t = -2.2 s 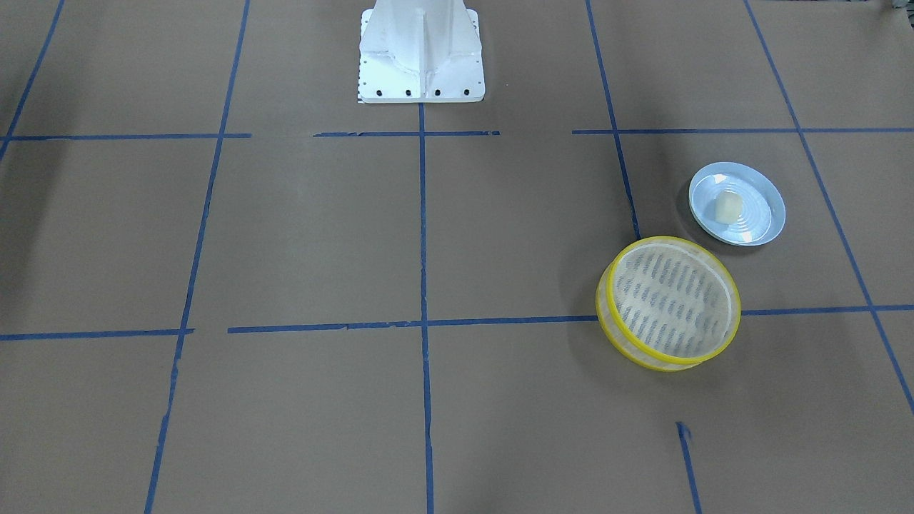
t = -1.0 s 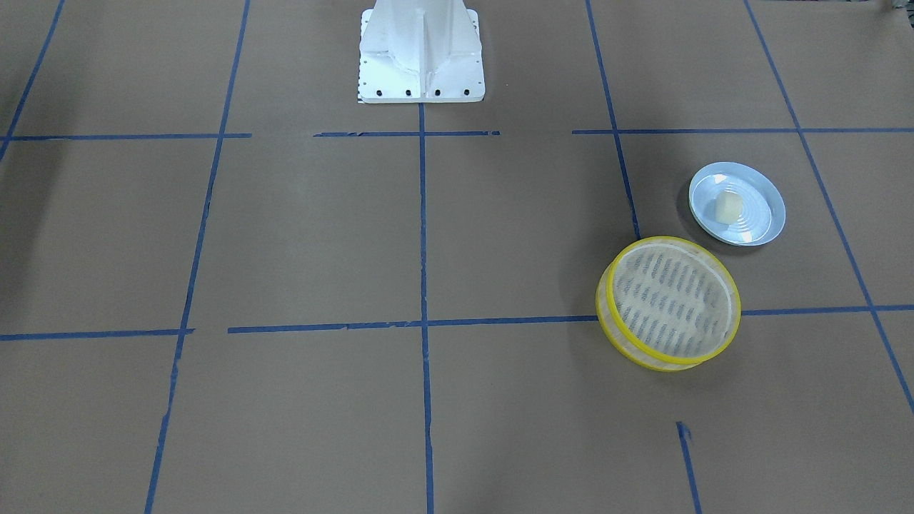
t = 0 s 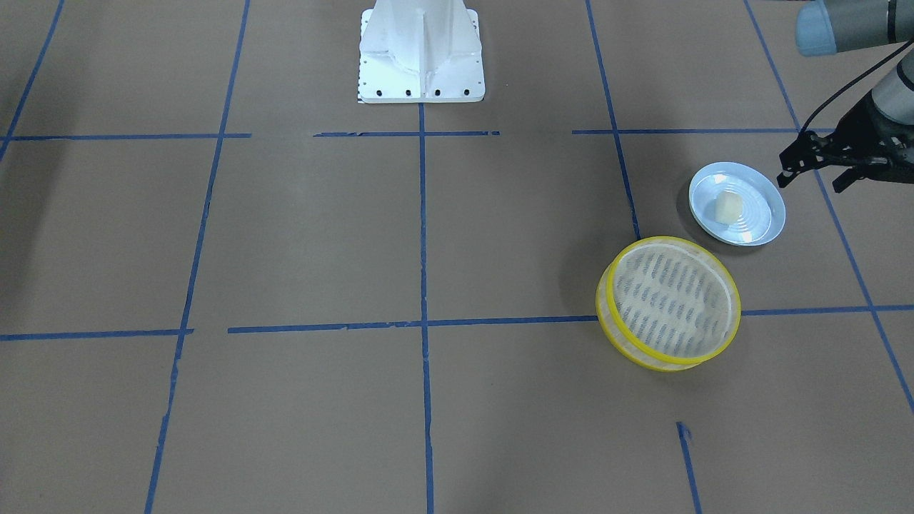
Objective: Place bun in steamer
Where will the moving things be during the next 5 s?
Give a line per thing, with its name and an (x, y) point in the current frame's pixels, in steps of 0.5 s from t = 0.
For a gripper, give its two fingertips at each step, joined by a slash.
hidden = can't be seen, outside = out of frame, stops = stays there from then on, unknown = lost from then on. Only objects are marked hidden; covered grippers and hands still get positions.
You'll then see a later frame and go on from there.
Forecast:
robot's left gripper: (829, 192)/(775, 187) (792, 196)/(740, 192) (778, 204)/(728, 200) (767, 206)/(721, 202) (757, 205)/(712, 201) (749, 207)/(708, 203) (736, 209)/(714, 207) (732, 210)/(716, 208) (728, 209)/(718, 208) (726, 202)/(716, 201) (753, 195)/(741, 194)

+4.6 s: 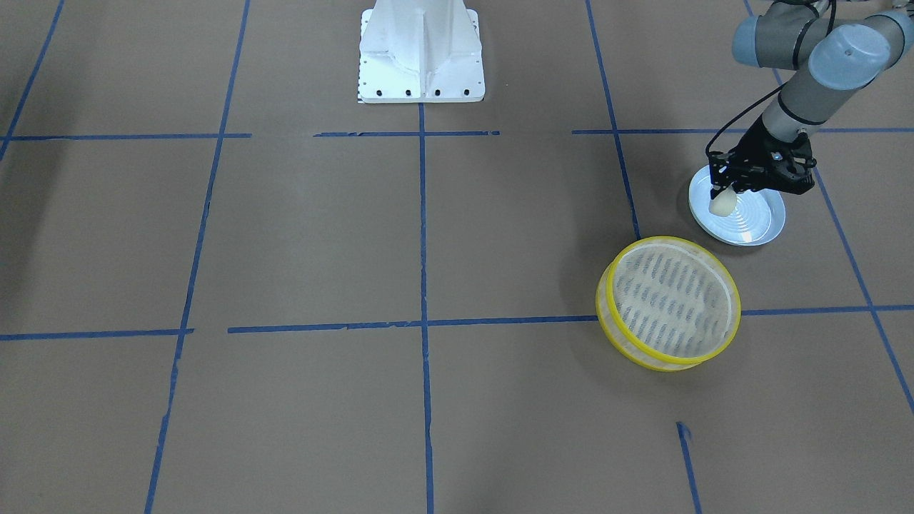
small white bun: (724, 203) (744, 205) (779, 217) (740, 255) (694, 281) (672, 292) stops
robot's left gripper: (727, 201)/(717, 199) (760, 196)/(747, 195) (792, 208)/(778, 207) (752, 252)/(737, 250) (691, 280)/(678, 278) (680, 288)/(669, 286) (681, 295)/(666, 292) (703, 295)/(650, 285) (742, 277)/(684, 265) outside/(851, 245) outside

